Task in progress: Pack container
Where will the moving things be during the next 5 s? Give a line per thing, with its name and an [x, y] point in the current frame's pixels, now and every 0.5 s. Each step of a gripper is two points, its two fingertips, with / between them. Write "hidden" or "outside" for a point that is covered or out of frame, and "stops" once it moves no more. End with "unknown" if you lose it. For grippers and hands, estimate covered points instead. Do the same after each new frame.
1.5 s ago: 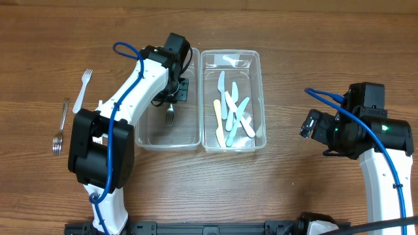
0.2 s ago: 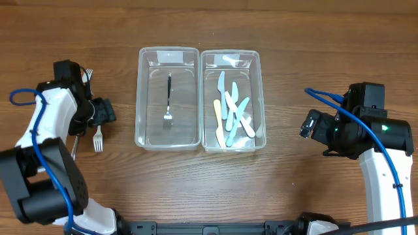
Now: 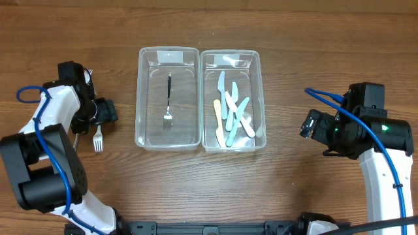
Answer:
white plastic fork: [99, 127] [100, 128] [103, 126] [135, 93] [155, 104] [170, 112] stops
pale blue plastic fork: [82, 91] [82, 91] [82, 91] hidden hidden hidden [82, 91] [82, 91] [83, 91] [87, 91] [85, 74]
robot's left gripper: [89, 127]/[114, 119] [97, 129]/[107, 126] [103, 129]/[103, 129] [143, 87]/[143, 87] [163, 107]/[174, 108] [78, 74]/[111, 70] [55, 65]/[89, 64] [74, 76]/[103, 78] [82, 77]/[102, 79] [89, 78]/[95, 78] [83, 71]/[89, 71]

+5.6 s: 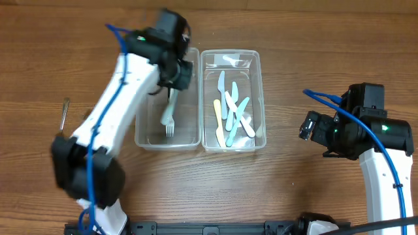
pale blue plastic fork: [172, 102] [179, 118] stops
slim silver metal fork: [81, 137] [81, 137] [81, 137] [81, 137] [81, 137] [83, 137] [90, 137] [103, 127] [152, 114] [168, 108] [168, 106]
robot's left gripper: [174, 79]/[180, 80] [175, 99]/[189, 101] [52, 87]/[89, 79] [68, 119]/[96, 113] [79, 128]/[104, 123] [85, 120]/[95, 118] [88, 119]/[93, 118] [93, 93]/[99, 92] [171, 74]/[177, 75] [156, 78]/[182, 83] [27, 96]/[67, 82]

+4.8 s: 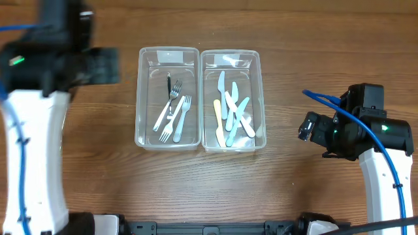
silver metal fork: [61, 127] [61, 127] [61, 127] [61, 127] [63, 129] [65, 127] [112, 57] [170, 93] [174, 94] [178, 94] [179, 95]
robot's left gripper: [75, 69]/[117, 67] [31, 126]/[65, 111] [51, 136]/[82, 129] [51, 144]/[80, 136] [60, 141]/[69, 139] [64, 138]/[70, 136] [104, 75]/[112, 75] [167, 100]/[173, 101] [140, 58]/[176, 63] [88, 53]/[131, 55] [65, 131]/[110, 126]
robot's right gripper: [300, 130]/[332, 143] [300, 131]/[332, 144] [300, 131]/[332, 144] [300, 131]/[332, 144] [300, 131]/[332, 144] [300, 131]/[332, 144] [301, 126]/[333, 139] [301, 126]/[333, 139] [308, 90]/[339, 102] [325, 76]/[362, 86] [306, 142]/[343, 150]

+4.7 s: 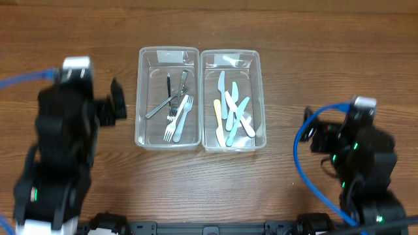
robot's left gripper: [68, 82]/[115, 80] [68, 143]/[112, 139] [71, 160]/[114, 157] [72, 160]/[114, 157] [72, 160]/[114, 157] [72, 160]/[114, 157] [66, 161]/[109, 155] [98, 126]/[135, 129] [107, 125]/[143, 135] [94, 130]/[131, 130] [93, 130]/[130, 129]
robot's right gripper: [307, 110]/[346, 114] [305, 143]/[340, 151] [305, 145]/[341, 153] [303, 135]/[336, 139] [293, 128]/[326, 130] stops

